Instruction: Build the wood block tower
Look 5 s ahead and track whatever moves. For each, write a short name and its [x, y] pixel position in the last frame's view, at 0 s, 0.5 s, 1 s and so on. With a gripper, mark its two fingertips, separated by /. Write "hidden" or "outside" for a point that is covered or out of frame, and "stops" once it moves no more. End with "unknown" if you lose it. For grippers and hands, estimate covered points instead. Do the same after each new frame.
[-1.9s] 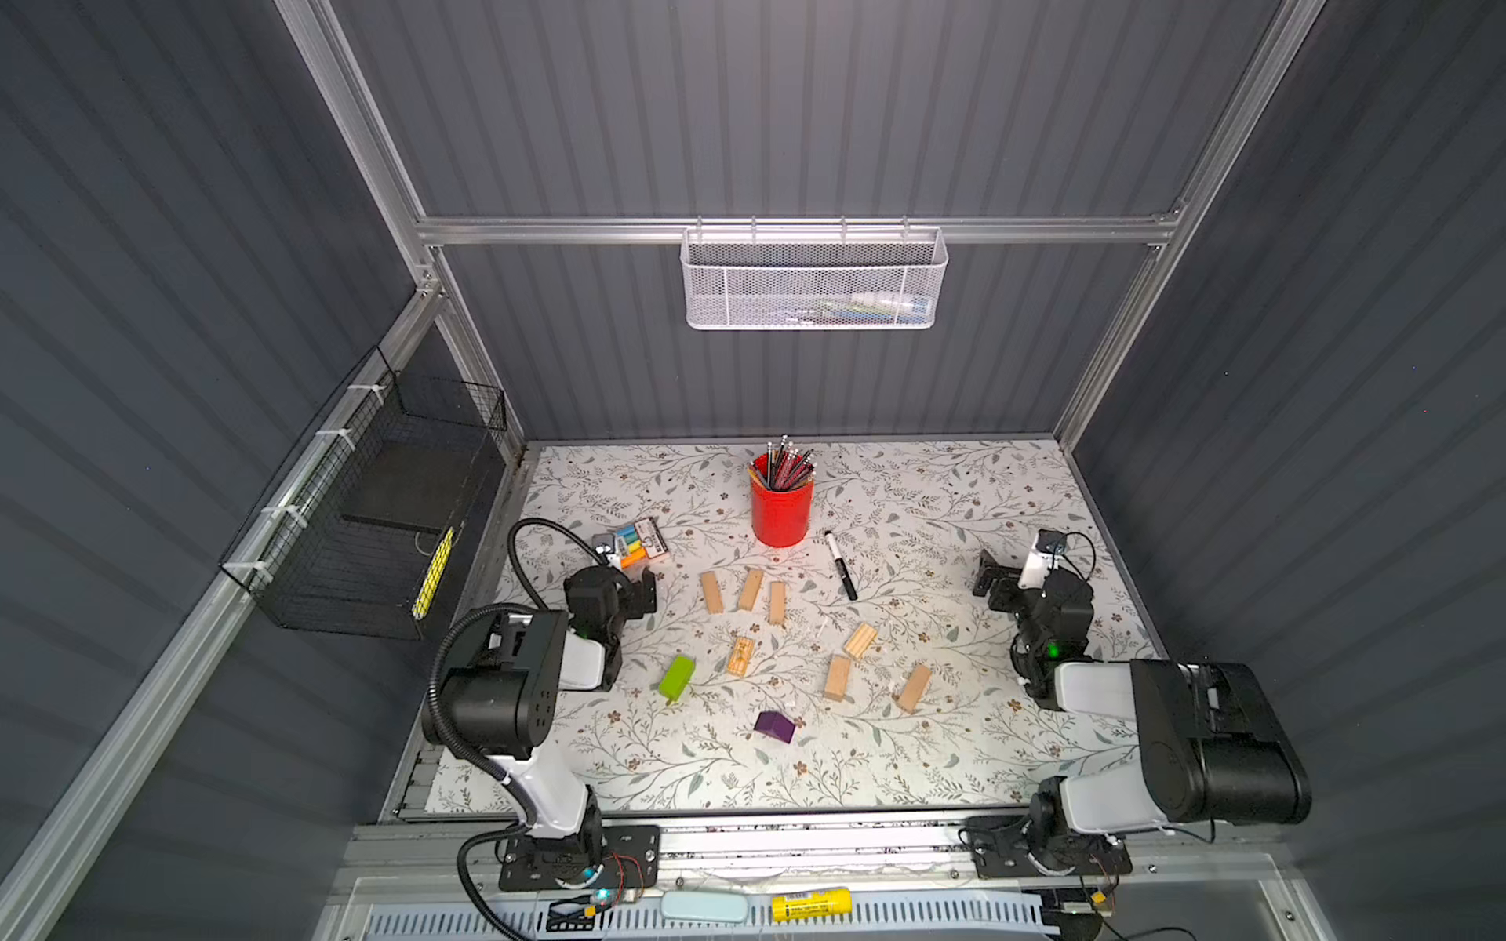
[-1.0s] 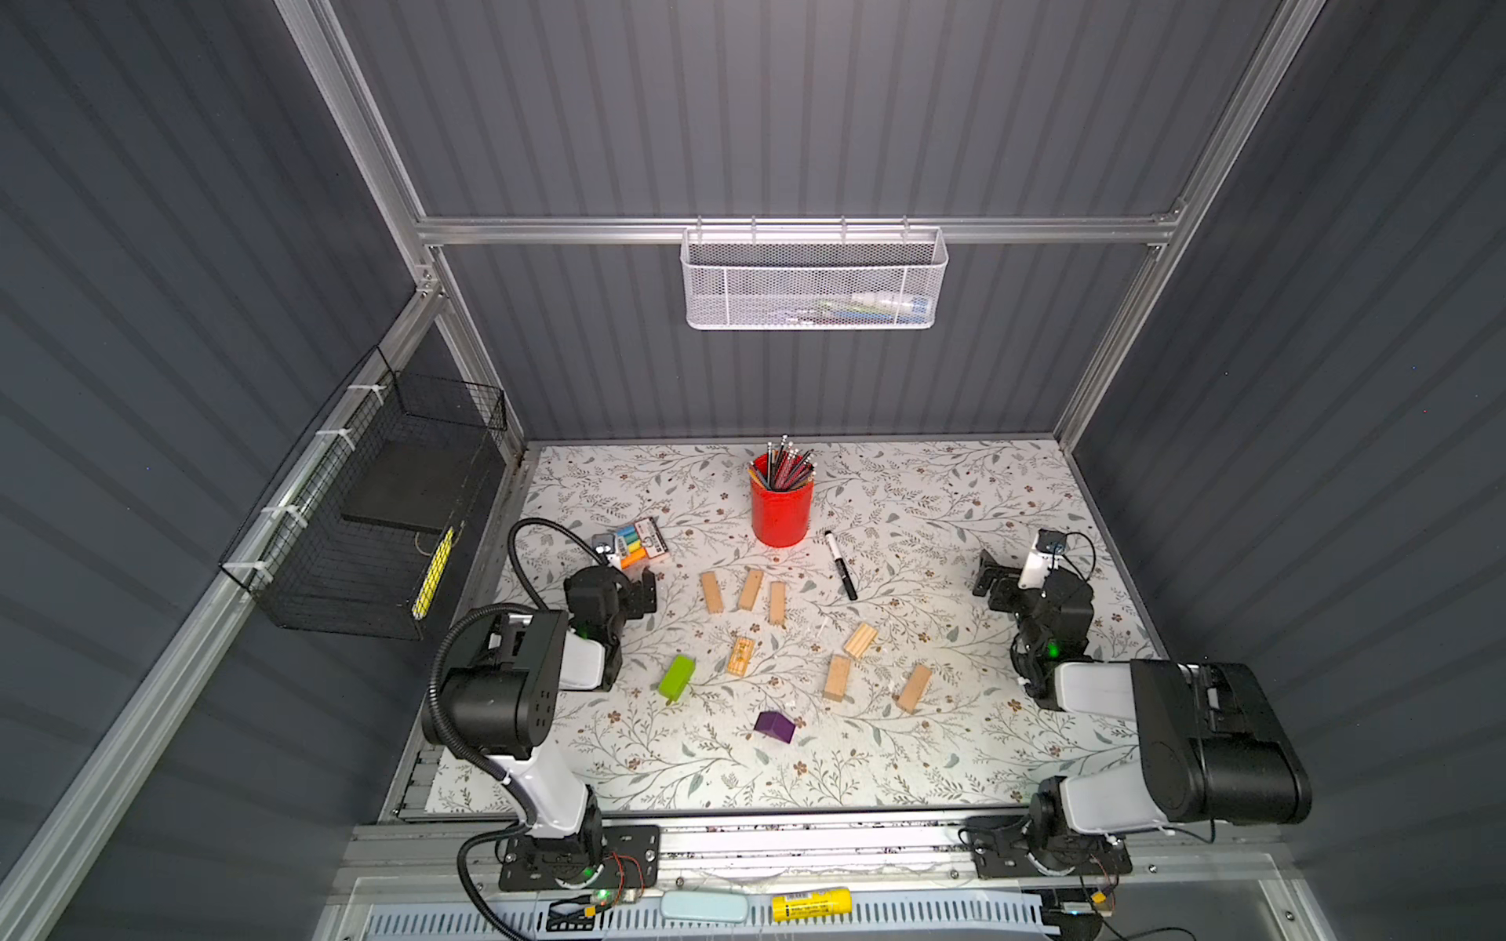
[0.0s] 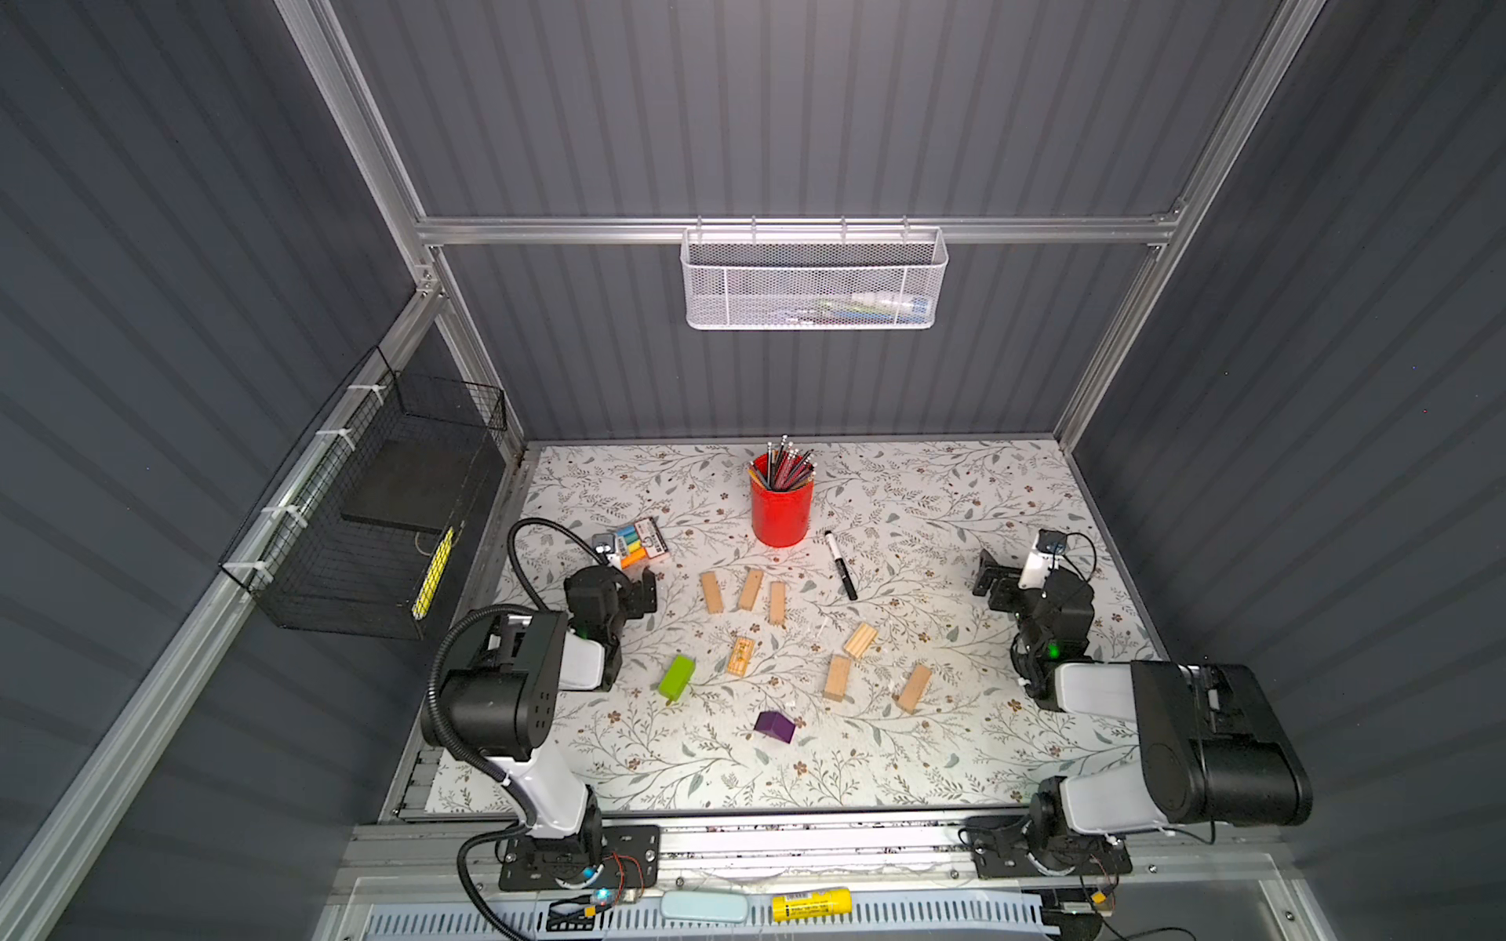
robot's left gripper: [590, 573]/[644, 570] [583, 556]/[641, 552] [590, 573]/[640, 550] [649, 592]/[699, 575] [711, 604]/[760, 599] [756, 605]/[796, 607] [763, 609]/[795, 611] [772, 611]/[792, 612] [790, 630]/[804, 630] [802, 648]/[816, 648] [807, 650]/[822, 649]
robot's right gripper: [982, 553]/[1039, 560] [1003, 530]/[1060, 550] [975, 562]/[1020, 591] [918, 591]/[966, 611] [858, 626]/[907, 640] [852, 614]/[902, 628] [860, 613]/[910, 627] [861, 612]/[912, 626] [867, 614]/[917, 630] [879, 615]/[928, 633] [880, 615]/[928, 634]

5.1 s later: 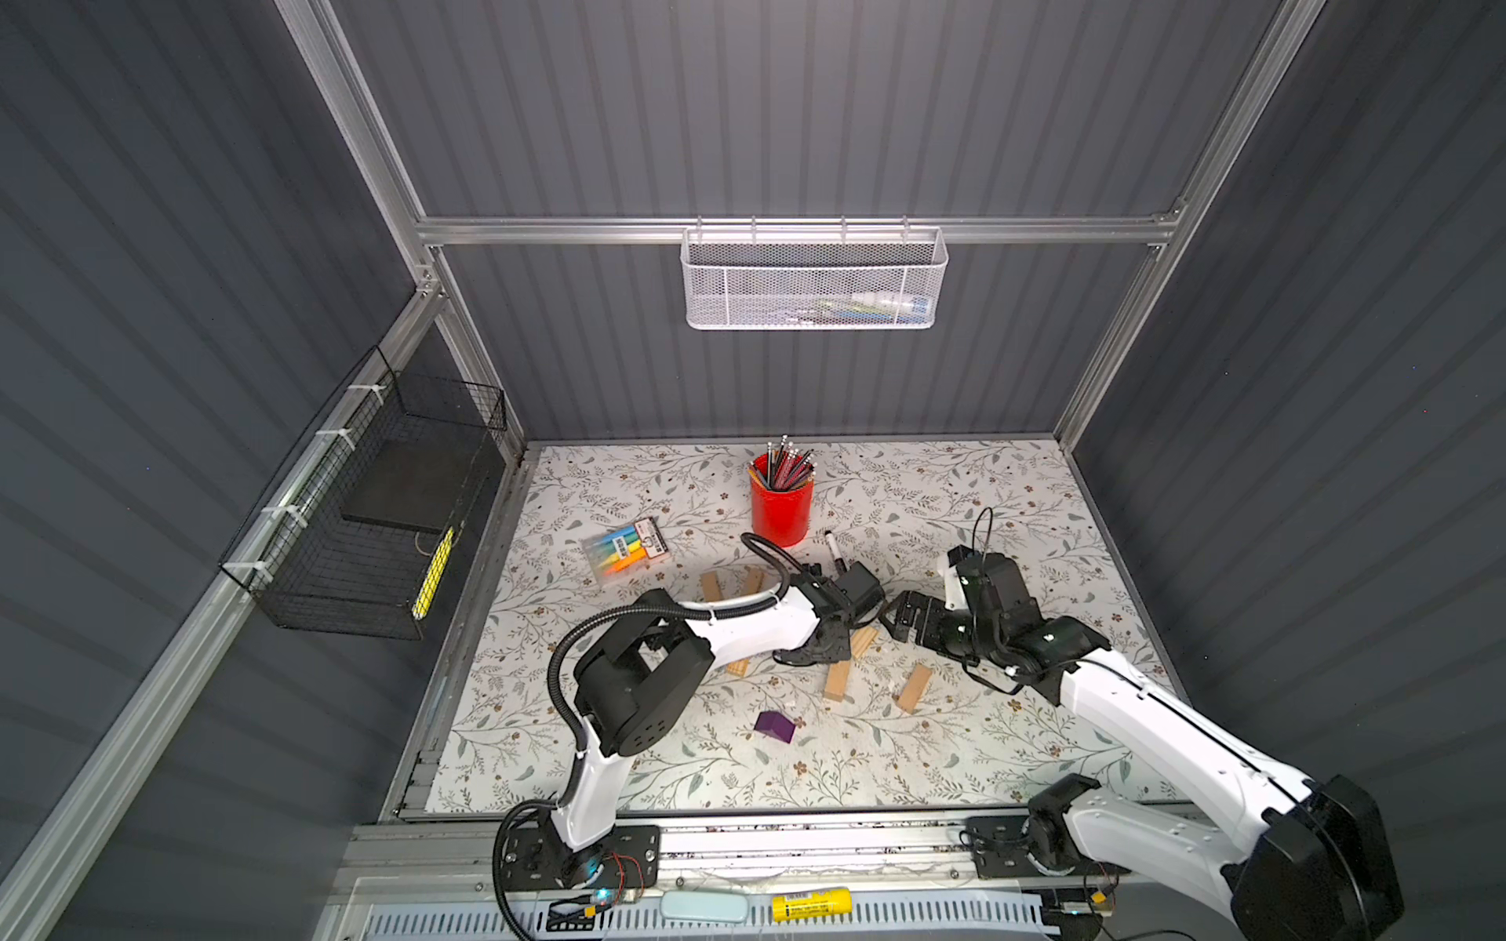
plain wood block: [751, 588] [751, 588] [751, 588] hidden hidden hidden [762, 607] [778, 632] [784, 643] stops
robot's left gripper: [806, 650]/[823, 649] [807, 646]/[828, 646] [803, 628]/[830, 629] [738, 590]/[767, 592] [735, 586]/[763, 592] [749, 582]/[768, 585] [756, 593]/[768, 594] [773, 624]/[786, 624] [775, 638]/[788, 638] [783, 633]/[797, 632] [782, 634]/[802, 633]
robot's right gripper: [880, 615]/[928, 634] [881, 615]/[928, 633] [878, 611]/[926, 629] [860, 614]/[907, 628] [846, 609]/[891, 624] stops

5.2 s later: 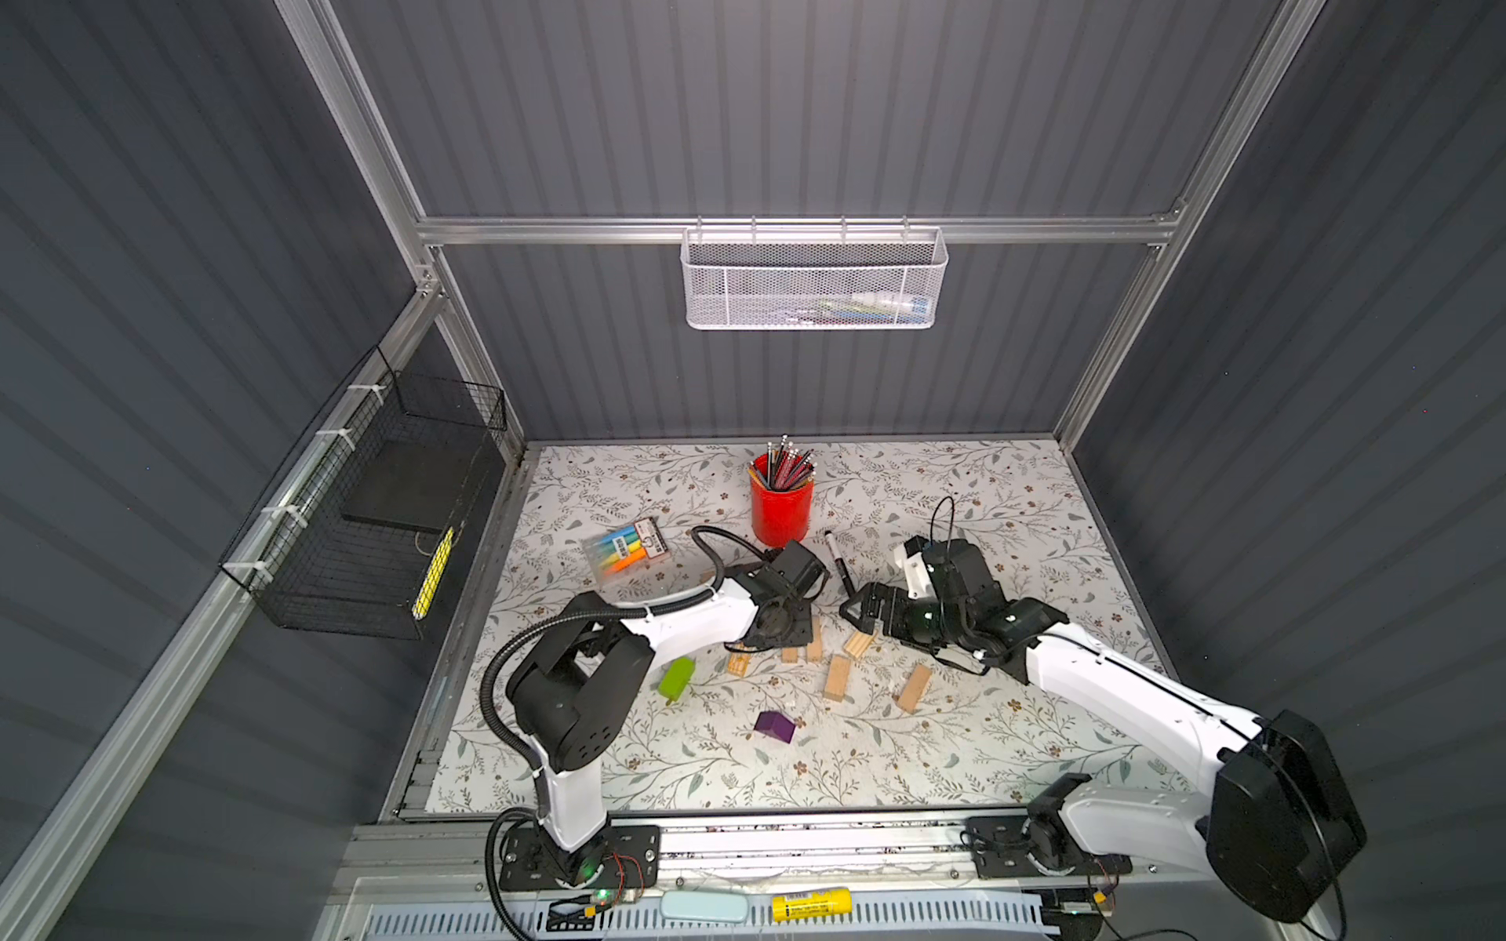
robot's left gripper: [781, 634]/[801, 633] [775, 642]/[791, 639] [783, 641]/[793, 639] [791, 642]/[796, 641] [792, 642]/[797, 641] [777, 625]/[790, 623] [710, 602]/[737, 597] [698, 595]/[729, 590] [700, 595]/[722, 591] stops
robot's right gripper: [840, 611]/[884, 626] [829, 619]/[873, 634] [817, 616]/[848, 625] [817, 630]/[833, 634] [816, 636]/[828, 639] [816, 614]/[834, 618] [808, 630]/[840, 633] [798, 622]/[841, 626] [796, 620]/[845, 625] [798, 619]/[847, 624] [804, 610]/[852, 616]

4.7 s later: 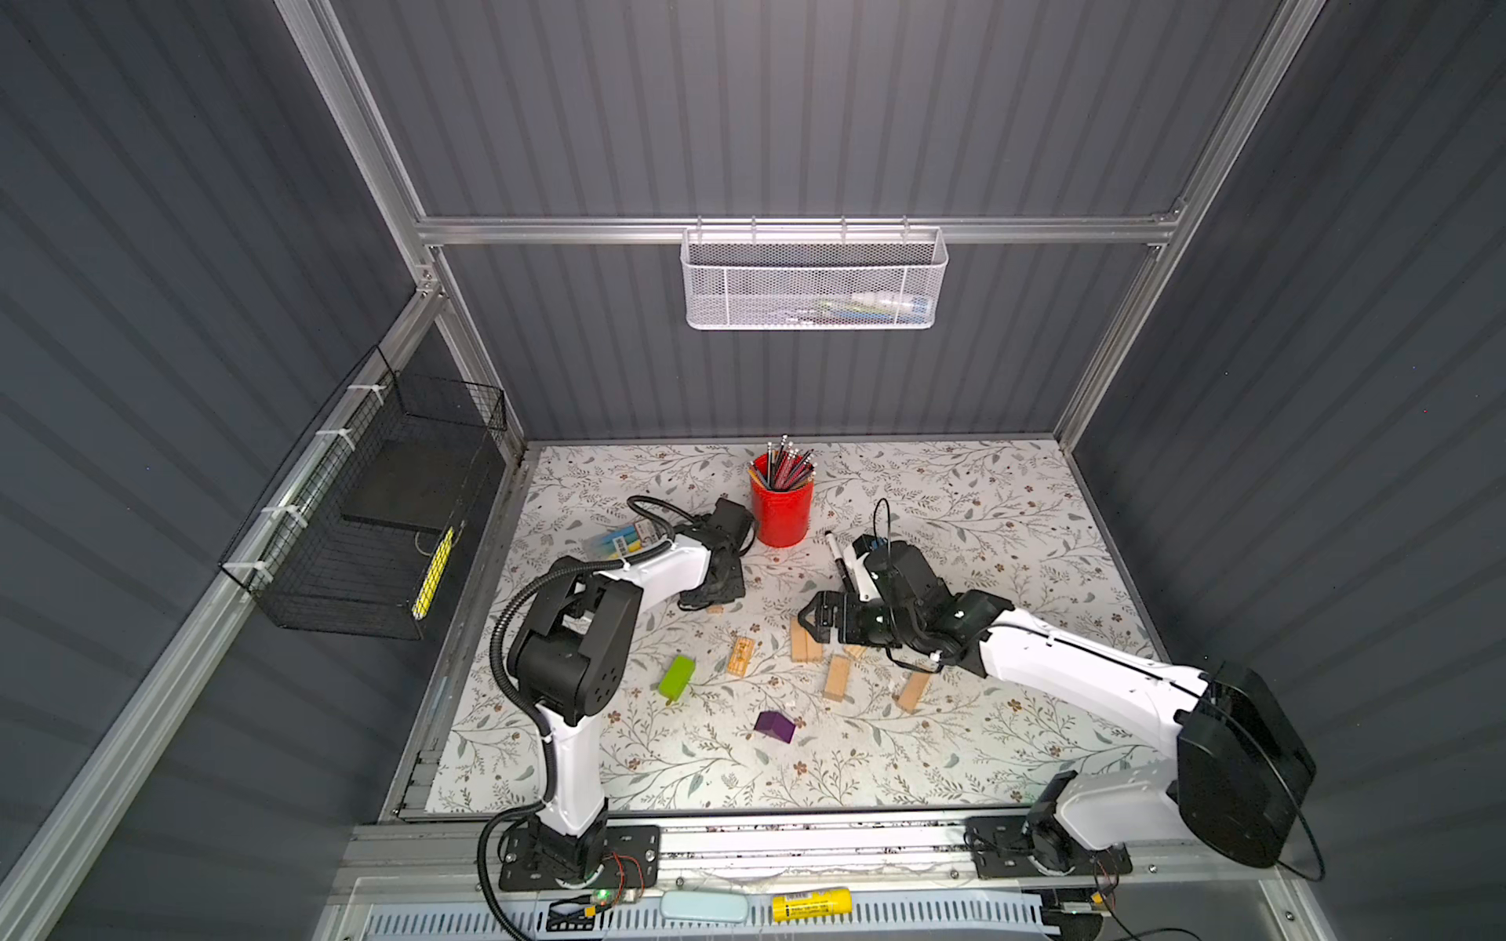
robot's left gripper: [707, 594]/[720, 592] [715, 586]/[728, 583] [756, 617]/[771, 616] [779, 638]/[794, 637] [785, 637]/[799, 636] stops
robot's right gripper: [799, 618]/[848, 623] [815, 610]/[862, 618] [842, 627]/[889, 639] [860, 628]/[905, 645] stops

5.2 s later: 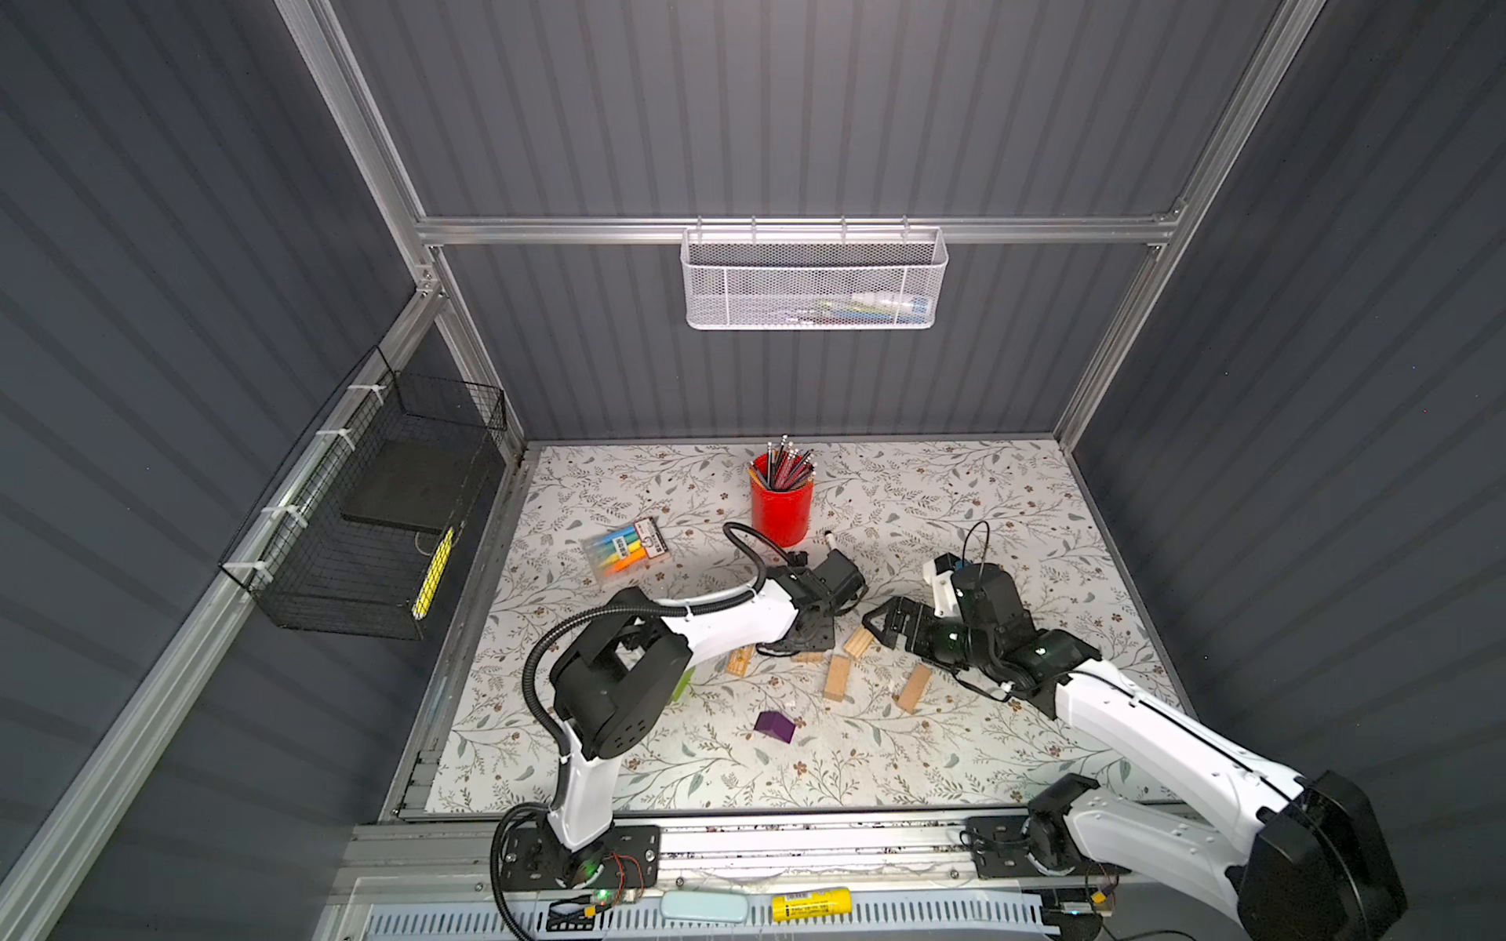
plain wood block: [913, 687] [913, 687] [913, 687] [913, 687] [913, 687] [912, 683] [897, 661] [848, 628] [821, 623] stops
robot's left gripper: [790, 636]/[812, 636] [787, 614]/[822, 613] [759, 616]/[811, 622] [751, 621]/[812, 632] [749, 621]/[811, 628] [749, 622]/[810, 628] [735, 613]/[797, 612] [712, 624]/[771, 615] stops
robot's right gripper: [864, 620]/[907, 639] [878, 618]/[925, 638] [896, 648]/[951, 671] [890, 671]/[934, 690] [896, 678]/[926, 690] [901, 681]/[918, 687] [889, 645]/[904, 649] [834, 622]/[849, 623] [811, 619]/[825, 620] stops

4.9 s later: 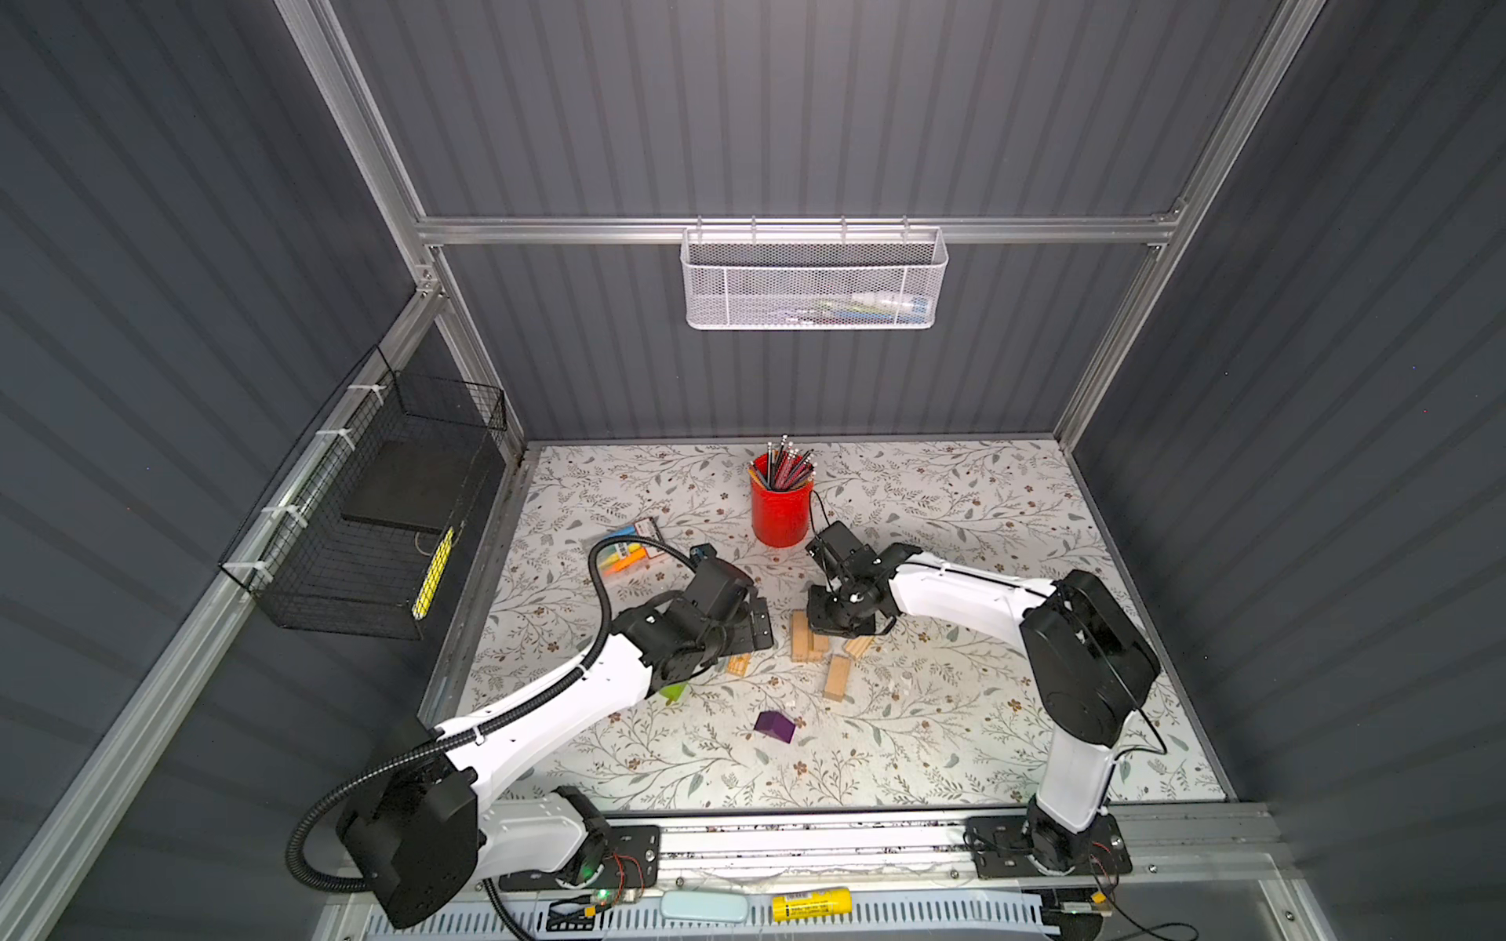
robot's left gripper: [707, 629]/[767, 619] [707, 630]/[767, 620] [706, 630]/[765, 619] [707, 630]/[766, 619] [736, 631]/[780, 623] [755, 631]/[790, 623] [757, 632]/[792, 624] [758, 632]/[793, 624] [770, 642]/[799, 634] [780, 641]/[800, 635] [790, 641]/[803, 637]

